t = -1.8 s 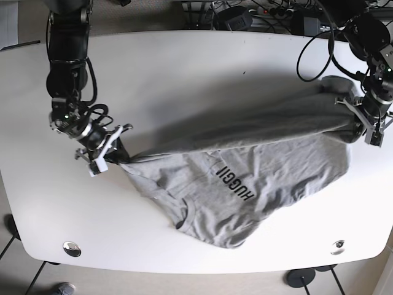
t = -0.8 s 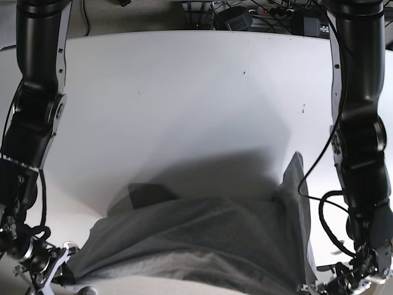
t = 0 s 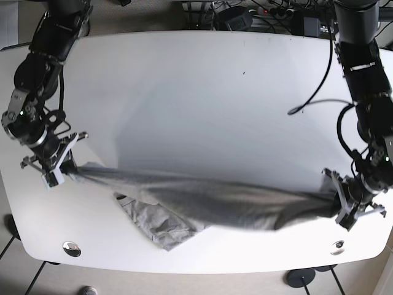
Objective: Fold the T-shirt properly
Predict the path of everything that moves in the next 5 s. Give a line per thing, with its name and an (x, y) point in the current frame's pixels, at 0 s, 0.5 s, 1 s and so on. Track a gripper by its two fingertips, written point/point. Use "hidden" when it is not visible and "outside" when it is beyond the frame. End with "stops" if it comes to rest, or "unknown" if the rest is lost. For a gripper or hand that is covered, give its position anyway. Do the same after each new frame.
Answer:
gray T-shirt: (196, 203) (218, 136) (220, 126) (221, 120) (221, 120) (222, 120) (222, 120) (222, 120) (217, 151) (209, 203) (204, 219)
robot's left gripper: (338, 221)/(337, 220) (351, 104)/(350, 104) (367, 82)/(347, 78) (370, 88)/(352, 85) (391, 122)/(372, 121) outside/(384, 129) (375, 134)/(357, 140) (356, 127)/(350, 129) (356, 126)/(355, 126) (352, 222)/(351, 222) outside
robot's right gripper: (72, 173)/(70, 174) (78, 91)/(76, 92) (90, 71)/(71, 77) (91, 123)/(66, 130) (125, 172)/(105, 173) (138, 163)/(132, 164) (135, 164)/(133, 164) (137, 163)/(136, 163) (131, 155)/(130, 156) (96, 212)/(94, 213) outside

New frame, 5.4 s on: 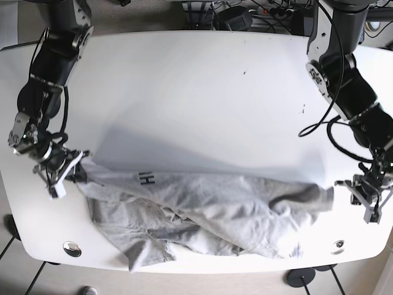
gray T-shirt: (203, 212) (182, 189) (181, 187) (181, 187) (194, 173) (213, 148) (217, 124) (217, 121) stops
robot's left gripper: (356, 205)/(355, 205) (358, 156)/(345, 155) (337, 192)/(317, 195) (321, 187)/(302, 190) (324, 167)/(324, 167) (355, 110)/(354, 110) (384, 67)/(363, 70) (378, 78)/(360, 81) (369, 85)/(362, 86) (378, 88)/(377, 88) (379, 81)/(366, 84)
robot's right gripper: (84, 177)/(82, 177) (98, 118)/(96, 119) (103, 119)/(101, 119) (101, 119)/(99, 120) (102, 123)/(100, 123) (104, 89)/(102, 89) (105, 69)/(103, 69) (108, 69)/(106, 69) (108, 70)/(106, 71) stops

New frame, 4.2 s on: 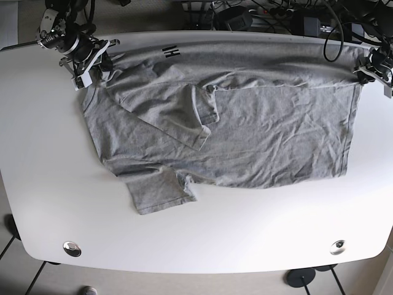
robot's left gripper: (370, 84)/(365, 85) (383, 86)/(373, 88) (375, 82)/(368, 83) (370, 83)/(367, 83) (386, 88)/(384, 88) (376, 108)/(375, 108) (360, 124)/(358, 124) (367, 121)/(356, 121) (366, 118)/(355, 118) stops
robot's right gripper: (108, 70)/(106, 71) (108, 73)/(106, 73) (108, 73)/(106, 73) (108, 73)/(106, 73) (109, 73)/(107, 73) (102, 73)/(100, 73) (105, 73)/(99, 74) (130, 109)/(110, 115) (146, 112)/(132, 118) (132, 121)/(131, 121) (136, 116)/(120, 121)

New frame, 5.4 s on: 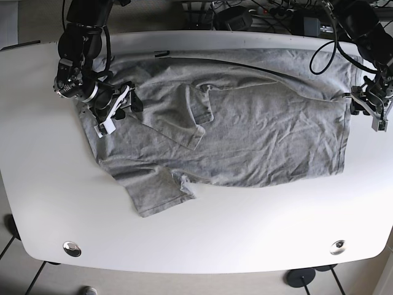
gray T-shirt: (215, 123) (215, 123) (215, 123) (215, 123) (216, 123) (215, 133) (207, 181) (200, 230) (204, 228) (211, 193) (215, 158)
robot's left gripper: (366, 118)/(355, 118) (366, 119)/(355, 118) (365, 119)/(355, 119) (367, 129)/(357, 129) (362, 155)/(341, 156) (344, 151)/(330, 154) (341, 146)/(340, 146) (346, 250)/(345, 250) (359, 279)/(358, 279) (355, 134)/(353, 134) (359, 91)/(358, 91)
robot's right gripper: (139, 112)/(123, 117) (139, 111)/(137, 112) (112, 131)/(85, 136) (119, 137)/(92, 139) (112, 132)/(111, 132) (113, 132)/(111, 132) (106, 134)/(104, 134) (74, 230)/(72, 230) (57, 260)/(55, 261) (87, 111)/(86, 111) (99, 66)/(97, 67)

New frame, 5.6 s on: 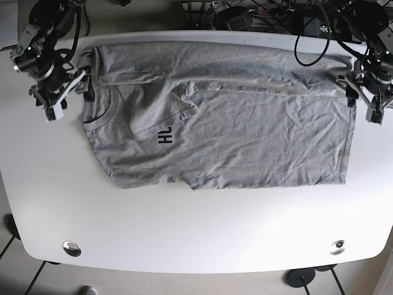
gray T-shirt: (220, 117) (220, 117) (220, 117) (221, 115) (222, 113) (220, 130) (212, 203) (210, 242) (212, 177) (212, 141) (212, 123)
robot's left gripper: (370, 116)/(352, 111) (365, 161)/(347, 158) (371, 173)/(346, 174) (357, 152)/(336, 154) (336, 154)/(335, 155) (347, 159)/(346, 159) (355, 279)/(354, 279) (361, 265)/(359, 265) (352, 146)/(351, 146) (352, 104)/(350, 104) (364, 79)/(346, 75)
robot's right gripper: (90, 101)/(66, 106) (101, 152)/(81, 153) (111, 148)/(108, 148) (111, 149)/(110, 149) (111, 149)/(110, 149) (106, 151)/(104, 152) (70, 266)/(68, 266) (61, 249)/(60, 249) (82, 120)/(80, 120) (82, 75)/(80, 75) (87, 54)/(69, 60)

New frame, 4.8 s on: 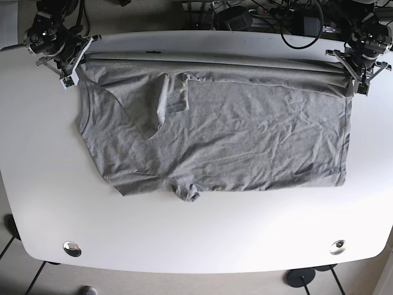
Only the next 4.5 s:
gray T-shirt: (212, 124) (212, 122) (213, 120) (214, 117) (217, 107) (218, 103) (218, 103) (218, 103) (218, 103) (217, 108)
robot's left gripper: (354, 83)/(352, 82) (369, 90)/(348, 85) (358, 106)/(340, 101) (348, 82)/(342, 80) (366, 94)/(352, 90) (348, 169)/(333, 165) (342, 177)/(327, 173) (366, 177)/(345, 182) (349, 166)/(333, 170) (333, 182)/(332, 182)
robot's right gripper: (80, 61)/(79, 62) (90, 58)/(59, 64) (96, 75)/(76, 80) (95, 67)/(91, 67) (89, 72)/(84, 74) (102, 171)/(74, 175) (127, 169)/(104, 170) (125, 165)/(124, 165) (124, 165)/(122, 165) (119, 173)/(117, 174)

